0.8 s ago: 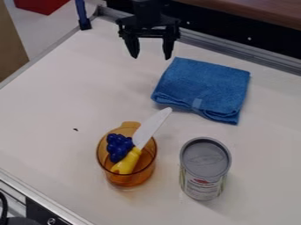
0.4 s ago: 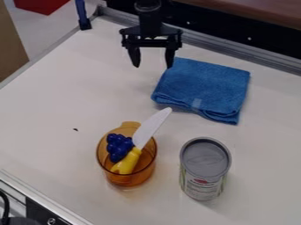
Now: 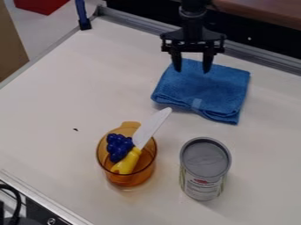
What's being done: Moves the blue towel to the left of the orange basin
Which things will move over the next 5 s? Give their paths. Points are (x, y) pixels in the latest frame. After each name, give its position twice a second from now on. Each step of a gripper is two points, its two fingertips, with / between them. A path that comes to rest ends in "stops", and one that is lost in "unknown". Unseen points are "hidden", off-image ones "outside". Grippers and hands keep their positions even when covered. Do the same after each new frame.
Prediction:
blue towel: (203, 89) (203, 89) (202, 89) (200, 89) (178, 86) (154, 87) (130, 94) (111, 105) (94, 110) (84, 116) (82, 121)
black robot gripper: (179, 72)/(206, 73) (196, 80)/(210, 81) (205, 86)/(211, 87) (200, 89)/(206, 90) (178, 87)/(184, 87) (155, 87)/(160, 88) (132, 94)/(138, 93) (114, 102)/(119, 100) (95, 105)/(100, 103) (84, 110)/(89, 108) (86, 107)/(94, 103)

